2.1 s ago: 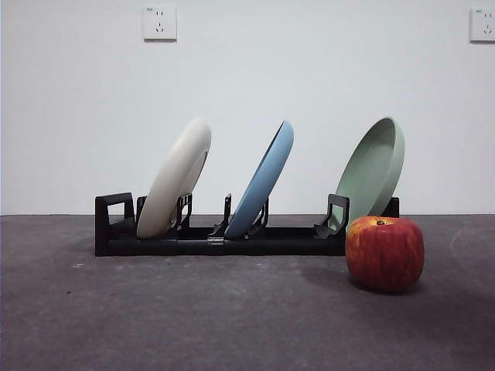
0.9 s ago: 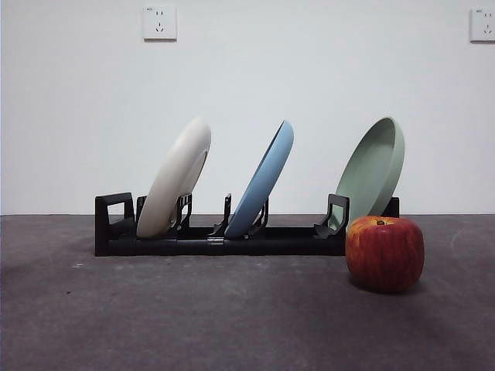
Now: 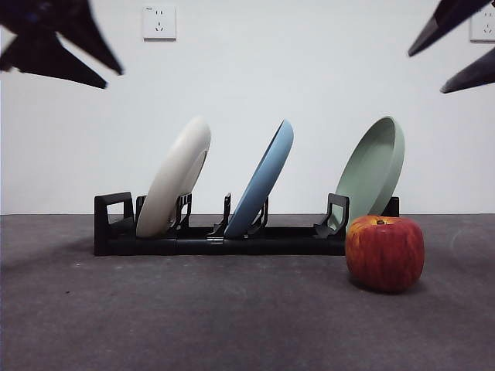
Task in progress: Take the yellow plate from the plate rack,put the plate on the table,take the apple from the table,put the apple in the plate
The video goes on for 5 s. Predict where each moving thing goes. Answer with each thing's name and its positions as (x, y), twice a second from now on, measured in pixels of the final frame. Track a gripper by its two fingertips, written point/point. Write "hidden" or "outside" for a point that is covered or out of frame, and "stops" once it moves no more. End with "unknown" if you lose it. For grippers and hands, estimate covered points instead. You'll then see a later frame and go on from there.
pale cream-yellow plate: (174, 178) (174, 178) (175, 174) (138, 67) (128, 80) (144, 188) (155, 266) (157, 284) stops
left gripper: (105, 87)/(121, 73) (182, 118)/(210, 102) (191, 124)/(206, 119) outside outside (210, 202)/(217, 209) (222, 263)/(233, 273) (220, 113)/(261, 112) outside outside outside
right gripper: (409, 55)/(442, 91) (404, 46)/(445, 93) (404, 47)/(445, 93) (404, 47)/(446, 93) (406, 51)/(449, 95) (409, 56)/(453, 99) (410, 57)/(455, 100) (389, 37)/(450, 74) (345, 140)/(414, 151) (334, 244)/(406, 235) (352, 264)/(411, 247)

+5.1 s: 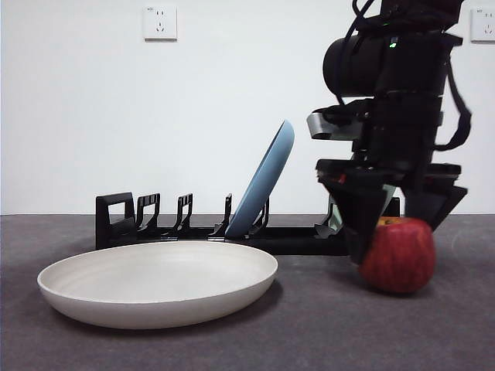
red apple: (395, 255) (255, 136) (179, 222) (167, 255) (163, 256) stops
left gripper: outside outside outside outside outside outside outside (104, 43)/(110, 40) outside (0, 36)/(2, 31) (0, 54)/(1, 51)
right gripper: (357, 264)/(412, 246) (215, 131)/(282, 140) (137, 221)/(209, 217) (125, 259)/(200, 246) (122, 258)/(205, 252) (130, 190)/(216, 202) (218, 66)/(271, 86) outside outside (490, 41)/(491, 47) (490, 43)/(492, 49)

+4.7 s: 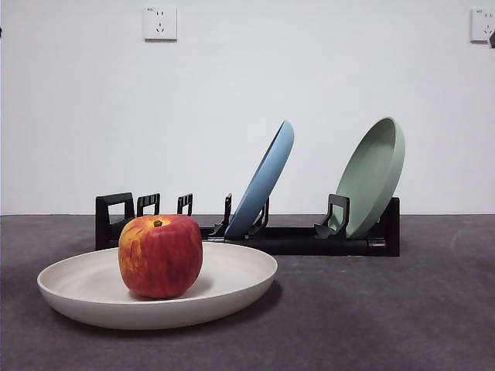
left gripper: (0, 36)/(2, 31) (0, 66)/(1, 63) outside outside outside outside outside outside outside outside outside

